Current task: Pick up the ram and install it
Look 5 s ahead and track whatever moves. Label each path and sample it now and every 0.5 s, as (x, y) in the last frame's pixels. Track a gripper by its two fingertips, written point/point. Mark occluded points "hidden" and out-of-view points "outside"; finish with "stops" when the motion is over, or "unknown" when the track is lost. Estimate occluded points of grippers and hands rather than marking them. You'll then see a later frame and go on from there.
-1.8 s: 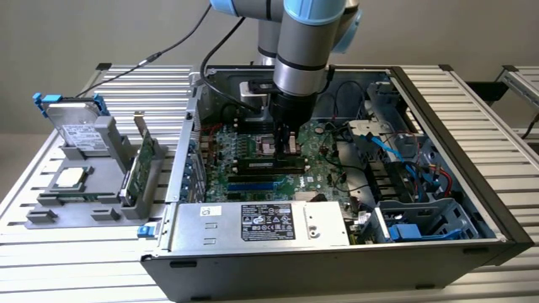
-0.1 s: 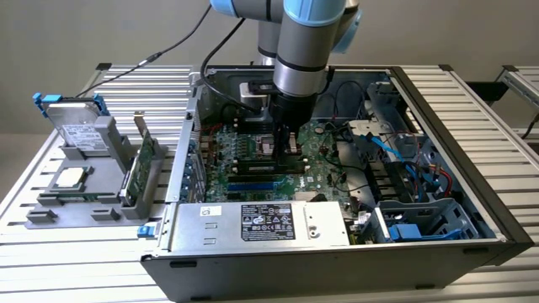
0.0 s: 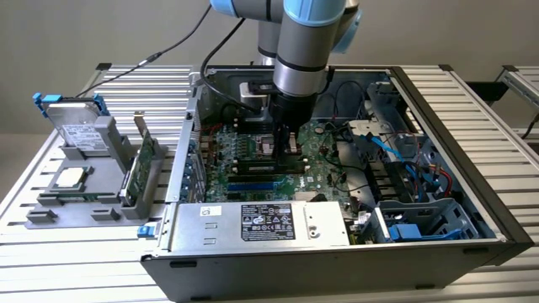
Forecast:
gripper: (277, 160)/(279, 169) (277, 157)/(279, 168) (277, 153)/(279, 164) stops

